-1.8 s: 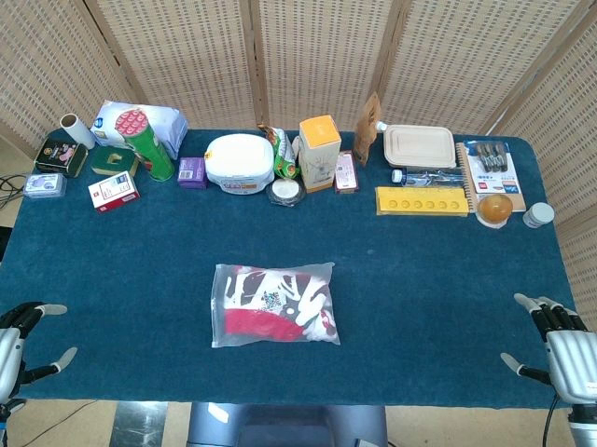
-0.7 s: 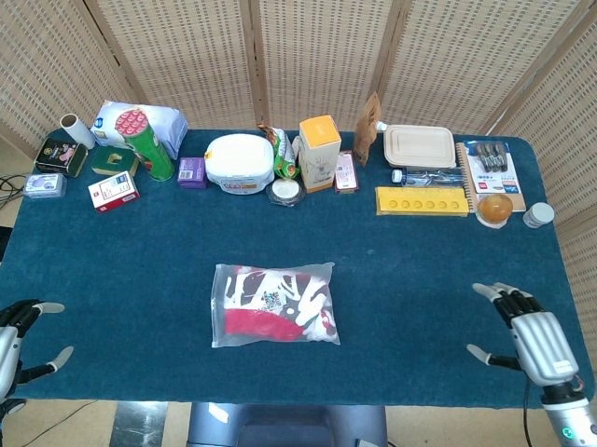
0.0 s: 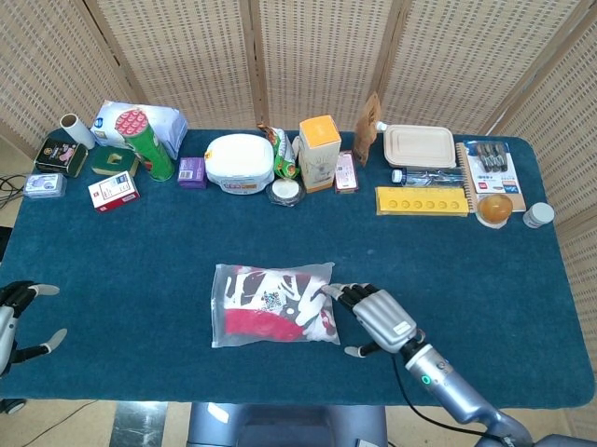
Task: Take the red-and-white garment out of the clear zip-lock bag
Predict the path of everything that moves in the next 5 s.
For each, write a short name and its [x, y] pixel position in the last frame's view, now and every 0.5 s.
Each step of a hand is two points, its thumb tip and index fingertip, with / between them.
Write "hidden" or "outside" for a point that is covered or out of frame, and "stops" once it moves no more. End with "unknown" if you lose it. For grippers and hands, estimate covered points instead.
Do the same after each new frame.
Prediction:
clear zip-lock bag: [274, 305] [274, 305] [273, 299] [272, 297] [273, 297] [274, 299] [298, 300] [311, 312] [311, 327] [304, 335] [301, 339]
red-and-white garment: [278, 305] [278, 305] [277, 299] [276, 296] [276, 296] [277, 299] [300, 301] [312, 313] [313, 329] [307, 337] [304, 341]
left robot hand: [66, 330]/[59, 290] [57, 329]/[49, 290] [57, 330]/[49, 291] [49, 335]/[40, 295] [37, 340]/[26, 301] [38, 342]/[28, 304] [62, 328]/[58, 288] [109, 310]/[116, 272] [175, 302]/[188, 275] [223, 310]/[237, 291] [241, 319]/[260, 297]
right robot hand: [345, 350]/[323, 288] [308, 338]/[283, 283] [313, 315]/[291, 254] [303, 312]/[276, 259] [291, 313]/[260, 271] [285, 309]/[261, 278] [303, 314]/[287, 277] [317, 329]/[305, 287] [321, 345]/[308, 301] [317, 355]/[302, 309] [315, 359]/[300, 312]

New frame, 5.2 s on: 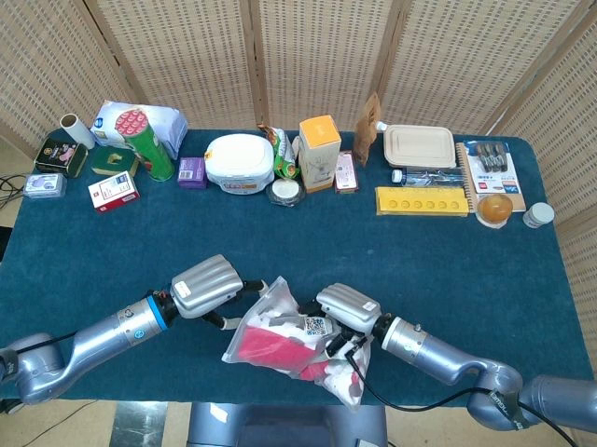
clear zip-lock bag: [301, 340] [301, 340] [302, 341] [303, 336] [300, 326] [304, 318] [316, 313] [316, 316] [310, 325] [316, 326] [318, 325]
red-and-white garment: [304, 342] [303, 342] [303, 343] [305, 338] [301, 328] [305, 319] [312, 316] [312, 318] [310, 325] [315, 326] [316, 325]
left robot hand: [244, 321]/[265, 296] [248, 326]/[275, 295] [253, 327]/[277, 305] [250, 323]/[272, 302] [248, 318]/[267, 298] [256, 315]/[266, 298] [256, 316]/[264, 300] [257, 314]/[266, 297] [263, 312]/[273, 293] [270, 309]/[279, 292] [272, 305]/[282, 291]
right robot hand: [316, 359]/[300, 313] [316, 359]/[301, 313] [319, 359]/[303, 313] [322, 353]/[304, 308] [314, 338]/[302, 297] [316, 327]/[312, 289] [349, 322]/[329, 272] [378, 324]/[356, 272] [405, 322]/[386, 275] [409, 335]/[386, 292] [392, 364]/[365, 340]

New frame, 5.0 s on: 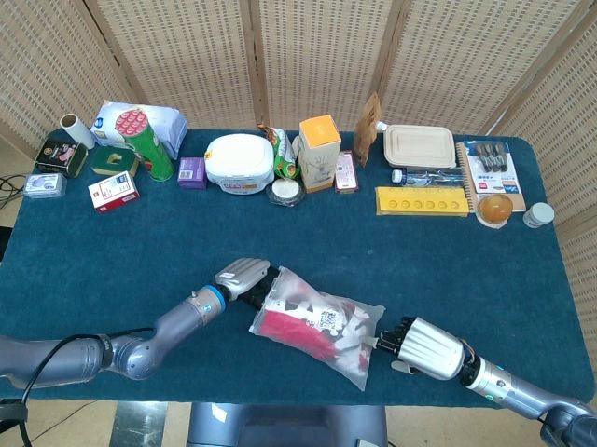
clear zip-lock bag: [318, 325] [320, 324] [323, 323] [324, 322] [324, 323] [321, 320] [318, 315] [332, 308] [363, 293] [379, 294] [372, 290]
red-and-white garment: [316, 325] [318, 324] [320, 323] [322, 323] [321, 324] [318, 321] [312, 313] [300, 301] [268, 280] [263, 279] [255, 284]
left robot hand: [272, 305]/[282, 291] [275, 303]/[284, 288] [279, 302]/[288, 287] [280, 302]/[289, 288] [279, 303]/[288, 289] [275, 300]/[285, 286] [258, 291]/[268, 277] [238, 277]/[243, 266] [218, 256]/[226, 248] [211, 256]/[219, 248] [180, 264]/[183, 197]
right robot hand: [392, 364]/[365, 340] [367, 365]/[344, 356] [354, 374]/[335, 368] [345, 371]/[334, 374] [343, 372]/[337, 377] [345, 367]/[339, 372] [360, 353]/[354, 358] [382, 339]/[375, 343] [411, 319]/[404, 323] [432, 308]/[425, 313] [462, 319]/[424, 276]

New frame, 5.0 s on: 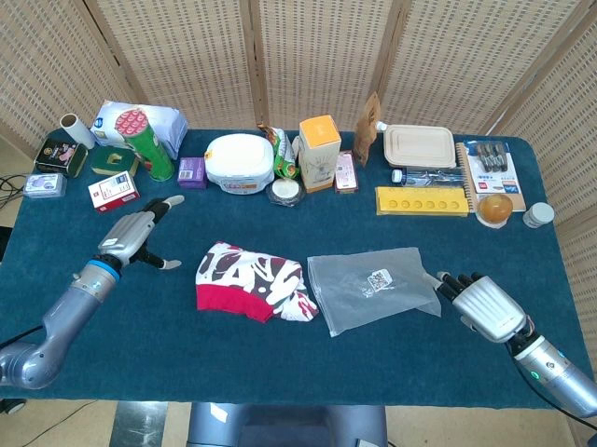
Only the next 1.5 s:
left robot hand: [180, 264]/[183, 197] [114, 275]/[107, 216] [46, 315]/[33, 267] [21, 344]/[2, 296]
right robot hand: [462, 319]/[424, 276] [475, 304]/[461, 266] [508, 306]/[511, 282] [528, 319]/[535, 299]

